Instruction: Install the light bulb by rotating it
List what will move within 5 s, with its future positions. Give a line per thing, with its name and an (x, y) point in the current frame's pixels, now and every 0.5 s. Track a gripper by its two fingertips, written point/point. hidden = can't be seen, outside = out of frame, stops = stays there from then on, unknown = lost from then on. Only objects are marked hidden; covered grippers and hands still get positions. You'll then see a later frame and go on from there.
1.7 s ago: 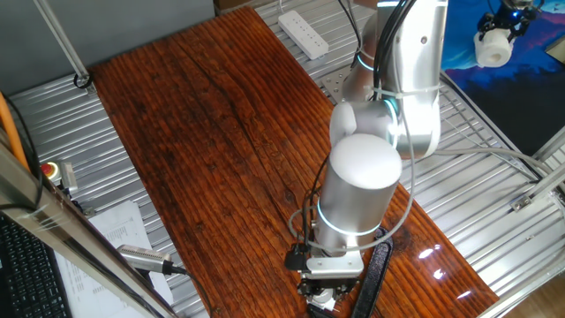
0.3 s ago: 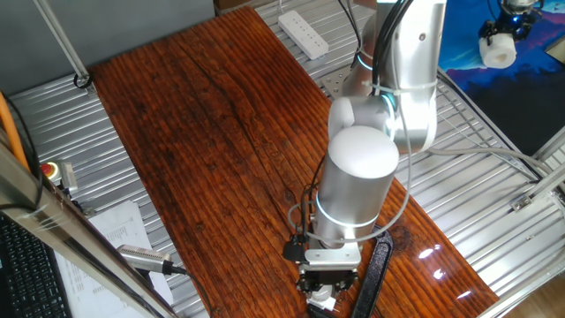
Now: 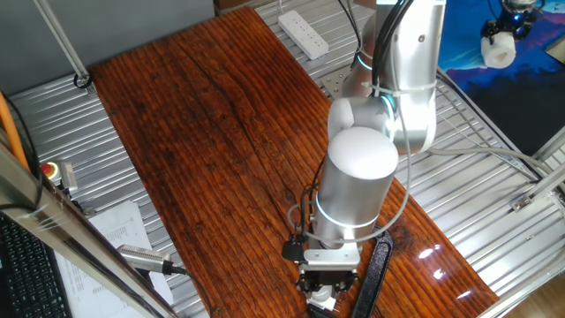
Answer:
white paper roll: (499, 50) (499, 48) (501, 46) (507, 48) (516, 49) (524, 49) (530, 49) (534, 51) (538, 51) (543, 51) (549, 51)

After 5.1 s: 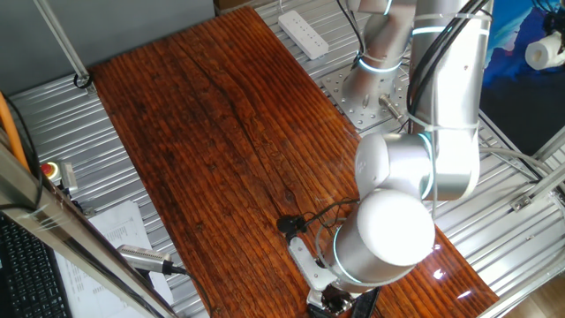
white paper roll: (550, 51) (556, 51) (557, 53) (559, 51) (559, 48) stops
gripper: (323, 301)/(312, 283) (323, 302)/(311, 282) (325, 303)/(310, 279) (329, 298)/(308, 279) (335, 295)/(308, 286) (340, 290)/(312, 290) (339, 287)/(313, 294) (337, 282)/(315, 298) (336, 279)/(317, 299) stops

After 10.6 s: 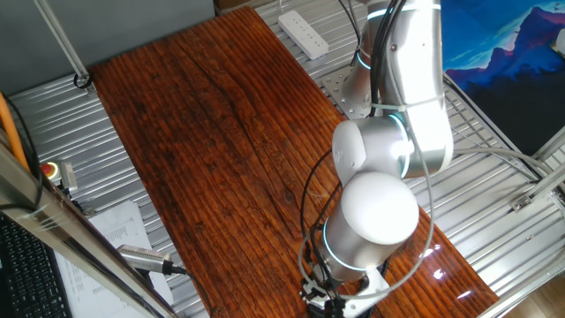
white paper roll: (563, 42) (563, 42) (563, 43) (562, 42) (560, 41) (559, 40) (558, 40) (555, 42) (553, 43) stops
gripper: (327, 282)/(311, 291) (325, 284)/(308, 293) (326, 285)/(308, 292) (328, 289)/(309, 293) (328, 291)/(308, 292) (328, 292)/(308, 290) (328, 293)/(308, 288) (327, 294)/(309, 287) stops

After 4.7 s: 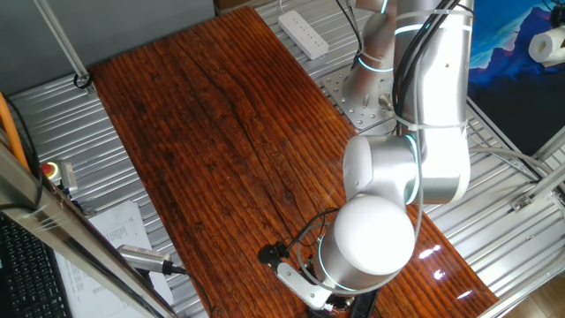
gripper: (326, 296)/(310, 283) (325, 297)/(311, 282) (323, 298)/(312, 281) (323, 299)/(313, 280) (322, 298)/(314, 280) (323, 298)/(313, 280) (328, 303)/(308, 273) (333, 300)/(303, 275) (337, 289)/(300, 282) (332, 284)/(306, 292) (333, 284)/(312, 301)

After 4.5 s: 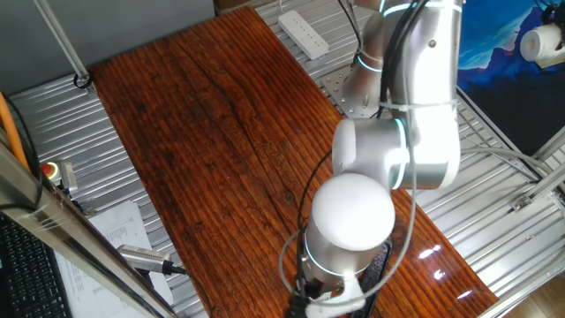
white paper roll: (543, 42) (548, 41) (554, 40) (557, 41) (558, 42) (560, 43) stops
gripper: (332, 285)/(306, 291) (333, 283)/(311, 299) (333, 285)/(316, 306) (330, 281)/(314, 304) (329, 281)/(314, 303) (328, 279)/(312, 301) (327, 279)/(311, 300) (327, 280)/(313, 298) (326, 281)/(314, 297) stops

